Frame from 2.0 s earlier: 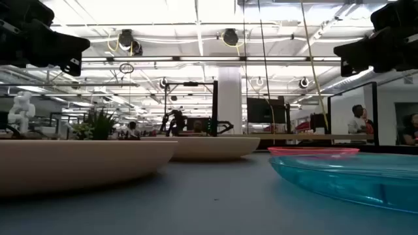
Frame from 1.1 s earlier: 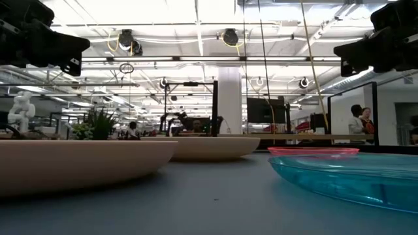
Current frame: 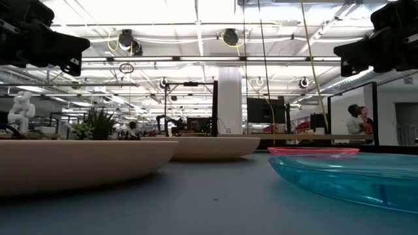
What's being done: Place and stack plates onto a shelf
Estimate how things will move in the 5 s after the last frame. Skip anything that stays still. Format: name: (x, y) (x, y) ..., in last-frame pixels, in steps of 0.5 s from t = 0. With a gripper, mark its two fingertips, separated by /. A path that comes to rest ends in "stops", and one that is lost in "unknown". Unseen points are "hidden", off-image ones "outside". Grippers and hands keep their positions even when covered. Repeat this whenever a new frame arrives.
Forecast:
robot's left gripper: (88, 44)/(88, 44) (88, 44)/(88, 44) (88, 44)/(87, 44) (88, 44)/(88, 44) (88, 44)/(88, 44) (88, 44)/(88, 44) (88, 44)/(88, 44) (88, 44)/(88, 44) (88, 39)/(88, 39) (97, 22)/(97, 22) outside
robot's right gripper: (335, 63)/(335, 63) (335, 63)/(335, 63) (335, 63)/(335, 63) (335, 61)/(335, 61) (341, 15)/(341, 15) outside outside outside outside outside outside

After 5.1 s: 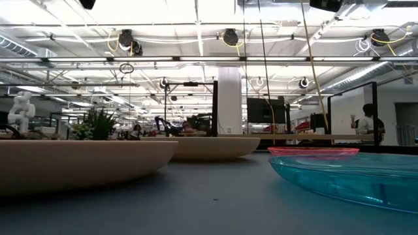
robot's right gripper: (307, 2)/(307, 2) (307, 2)/(307, 2) outside (408, 35)/(408, 35) outside outside/(413, 135) outside outside outside outside outside

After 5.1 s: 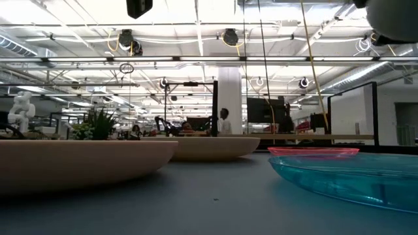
light gray plate: (402, 14) (360, 8) (318, 1) (292, 0) (276, 0) (269, 18) (264, 40) (260, 62) (254, 83) (253, 107) (251, 114)
robot's left gripper: outside outside outside outside outside outside outside outside outside stops
robot's right gripper: outside (401, 12)/(401, 12) (349, 15)/(349, 15) (311, 10)/(311, 10) (289, 11)/(289, 11) (287, 31)/(287, 31) (279, 56)/(279, 56) (287, 76)/(287, 76) (279, 95)/(279, 95) (282, 118)/(282, 118) (281, 131)/(282, 131)

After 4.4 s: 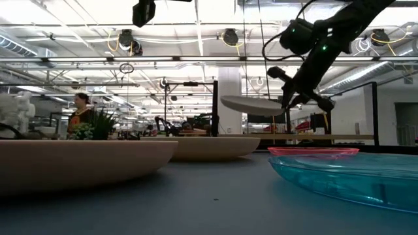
light gray plate: (253, 106) (251, 112) (250, 119) (249, 126) stops
robot's left gripper: (192, 0)/(192, 0) (191, 1)/(191, 1) (191, 1)/(191, 1) (189, 5)/(189, 4) (189, 5)/(189, 4) (188, 7)/(188, 6) (183, 16)/(183, 16) (168, 33)/(168, 33) (138, 52)/(139, 52) (75, 101)/(79, 99) (43, 127)/(58, 125)
robot's right gripper: (282, 114)/(282, 114) (282, 128)/(282, 129) (278, 131)/(278, 131) (277, 131)/(278, 131) (277, 131)/(278, 131) (272, 127)/(280, 132) (285, 117)/(295, 122) (291, 97)/(301, 103) (297, 86)/(308, 94) (303, 78)/(314, 88) (311, 71)/(321, 82)

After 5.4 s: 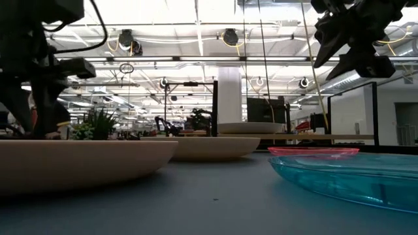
translucent green plate: hidden hidden hidden hidden hidden (114, 118) (132, 87) (149, 56) (185, 29) (198, 22) (196, 34)
beige plate: (199, 148) (199, 148) (199, 148) (199, 148) (202, 148) (210, 148) (213, 148) (216, 148) stops
robot's left gripper: (30, 132)/(45, 130) (27, 146)/(53, 140) (39, 156)/(61, 148) (50, 152)/(52, 151) (69, 142)/(69, 142) (76, 99)/(76, 99) (86, 74)/(86, 74) (111, 57)/(111, 57) (157, 46)/(157, 46) (167, 35)/(167, 35) (161, 46)/(161, 46)
robot's right gripper: (315, 69)/(324, 80) (313, 69)/(322, 81) (313, 69)/(322, 81) (310, 70)/(319, 81) (310, 70)/(319, 81) (310, 70)/(319, 81) (308, 70)/(317, 81) (291, 51)/(299, 64) (279, 34)/(287, 48) (272, 14)/(278, 29) (274, 16)/(280, 30)

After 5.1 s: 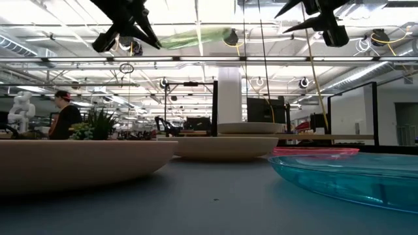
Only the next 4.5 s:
translucent green plate: (195, 38) (212, 40) (210, 42) (209, 44) (209, 47) (209, 49) (209, 49) (209, 48) (209, 47) (226, 43)
robot's left gripper: (162, 48)/(162, 48) (175, 54)/(175, 54) (175, 53)/(175, 53) (174, 52)/(174, 52) (174, 52)/(174, 52) (174, 52)/(174, 52) (174, 52)/(174, 52) (174, 52)/(174, 52) (175, 52)/(184, 42) (166, 31)/(177, 14)
robot's right gripper: (275, 19)/(281, 32) (273, 21)/(279, 34) (255, 22)/(259, 34) (250, 27)/(255, 38) (235, 31)/(239, 40) (236, 33)/(239, 38) (235, 34)/(241, 43) (234, 45)/(234, 46) (234, 47)/(234, 47) (253, 43)/(253, 43)

